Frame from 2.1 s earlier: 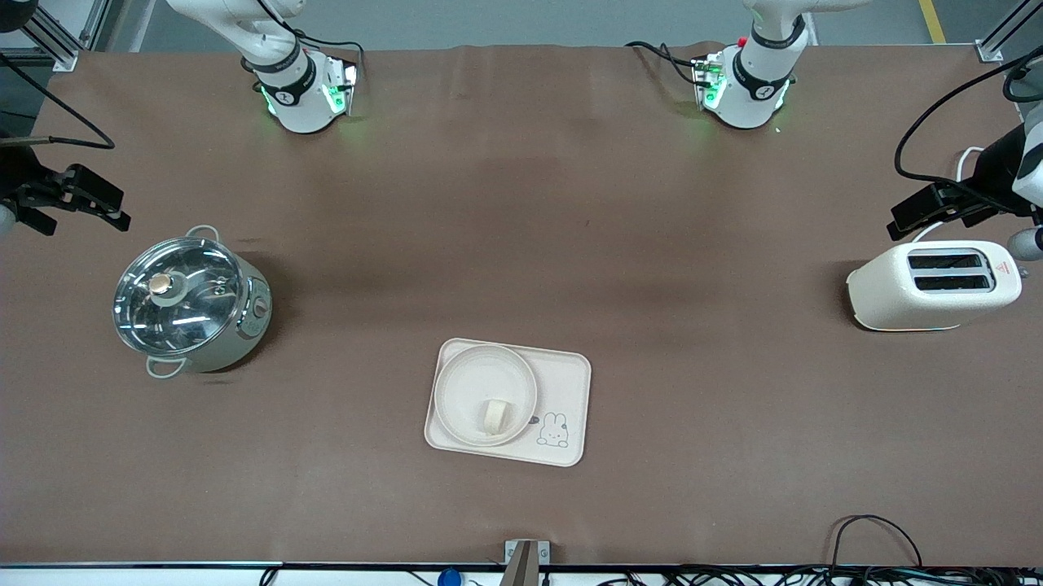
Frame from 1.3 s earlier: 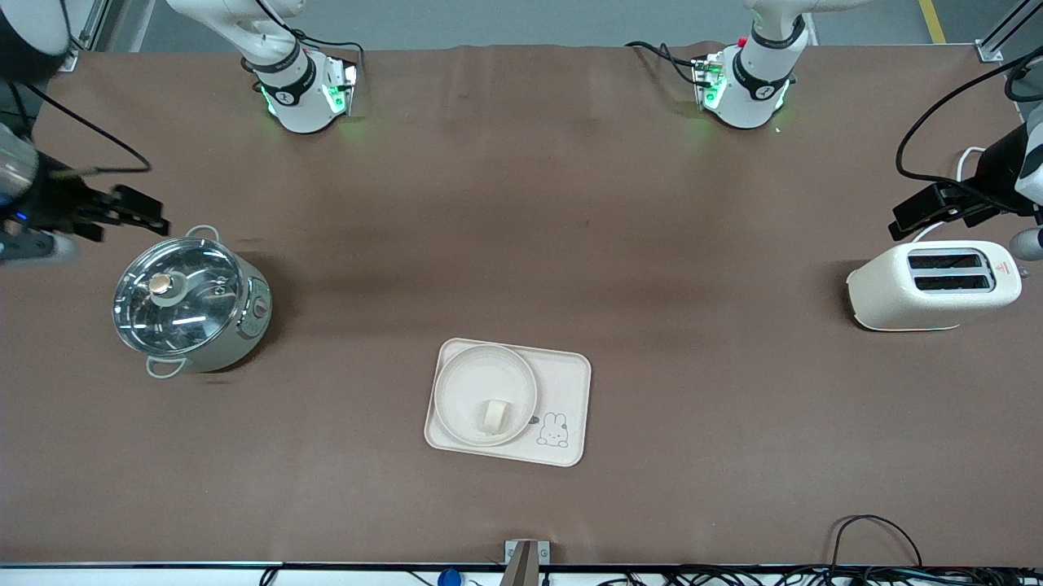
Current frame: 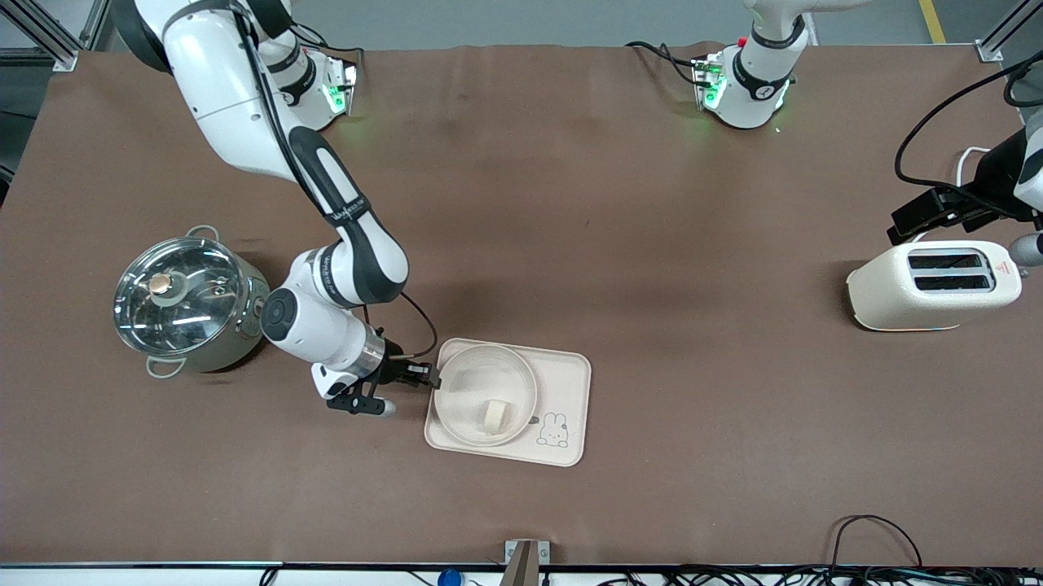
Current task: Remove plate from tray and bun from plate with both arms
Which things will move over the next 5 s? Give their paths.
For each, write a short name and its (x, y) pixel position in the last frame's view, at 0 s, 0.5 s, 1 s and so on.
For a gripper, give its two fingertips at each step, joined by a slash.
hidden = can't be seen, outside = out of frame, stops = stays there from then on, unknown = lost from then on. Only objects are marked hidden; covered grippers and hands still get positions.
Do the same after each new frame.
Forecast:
round cream plate: (486, 394) (486, 394) (491, 393) (500, 391) (529, 334) (555, 260) stops
small pale bun: (495, 417) (495, 417) (501, 416) (510, 415) (540, 360) (568, 280) (582, 270) (582, 270) (582, 270) (582, 270) hidden
robot's left gripper: (893, 240)/(960, 228) (891, 239)/(958, 227) (876, 228)/(943, 218) (875, 228)/(942, 218) (812, 221)/(877, 215) (769, 240)/(826, 226) (708, 240)/(761, 222) (654, 243)/(703, 220) (614, 227)/(659, 208) (597, 223)/(645, 215) (566, 255)/(611, 253)
robot's right gripper: (416, 383)/(437, 385) (430, 386)/(448, 388) (441, 392)/(446, 393) (448, 391)/(450, 391) (476, 337)/(478, 337) (509, 259)/(510, 259) (505, 258)/(522, 255) (445, 311)/(487, 306) (310, 365)/(359, 360) (168, 327)/(223, 325) (69, 244)/(133, 242)

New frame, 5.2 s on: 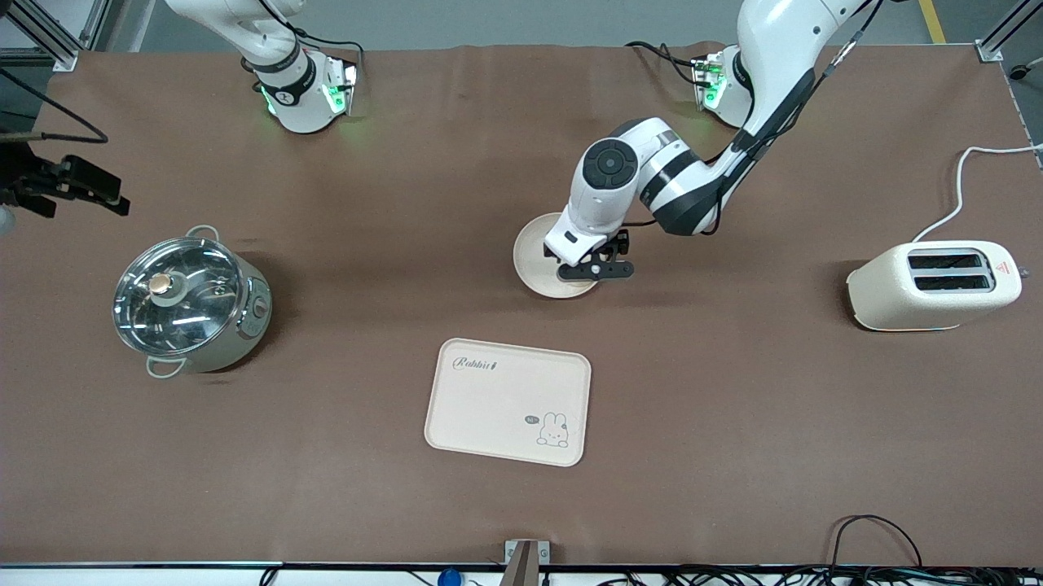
small pale bun: hidden hidden hidden hidden hidden hidden hidden hidden hidden (761, 340) (742, 352)
robot's left gripper: (559, 258)/(603, 257) (553, 257)/(596, 259) (562, 261)/(603, 263) (562, 265)/(600, 266) (567, 265)/(593, 266) (576, 267)/(581, 267) (588, 268)/(592, 268) (657, 272)/(661, 272) (747, 294)/(752, 295) (774, 334)/(778, 335) (744, 345)/(748, 346)
robot's right gripper: (56, 212)/(124, 210) (44, 196)/(114, 195) (37, 199)/(108, 198) (32, 201)/(104, 200) (15, 207)/(88, 208) stops

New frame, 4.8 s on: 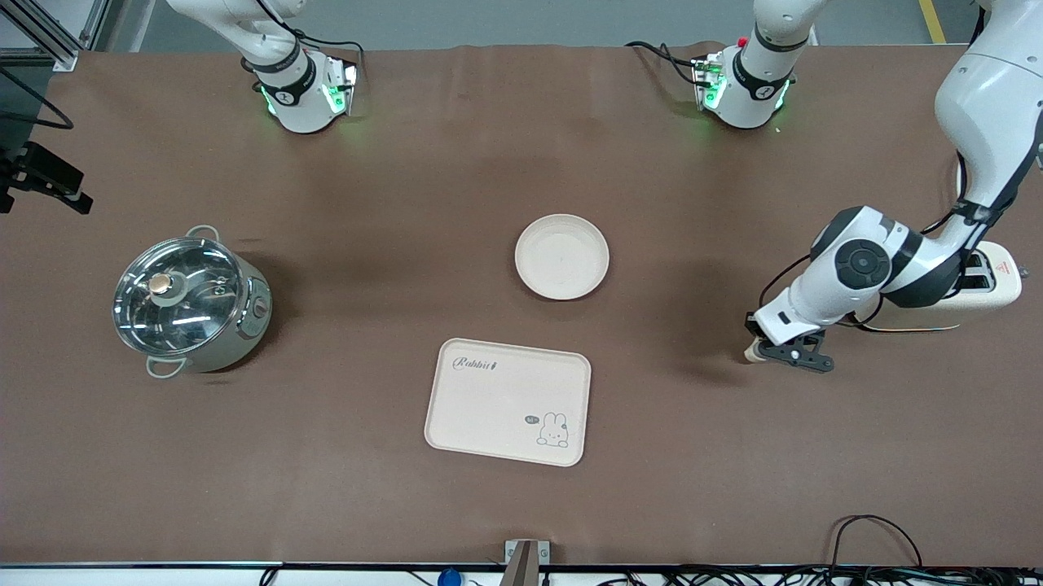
small pale bun: (756, 350) (731, 352) stops
robot's left gripper: (761, 342)/(766, 343) (736, 344)/(740, 346) (726, 342)/(730, 343) (715, 336)/(749, 346) (706, 313)/(756, 320) (742, 305)/(800, 307) (768, 296)/(826, 296) (804, 284)/(864, 276) (822, 281)/(883, 270) (870, 268)/(933, 257) (865, 253)/(932, 250)

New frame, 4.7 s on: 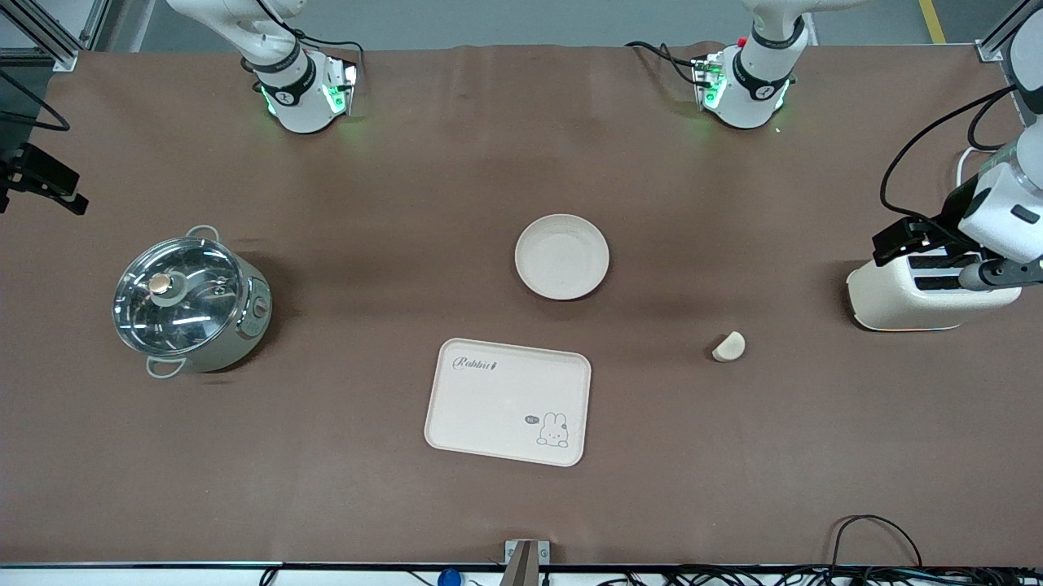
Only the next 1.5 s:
robot's left gripper: (878, 262)/(944, 254) (854, 252)/(922, 250) (842, 250)/(911, 250) (861, 255)/(926, 245)

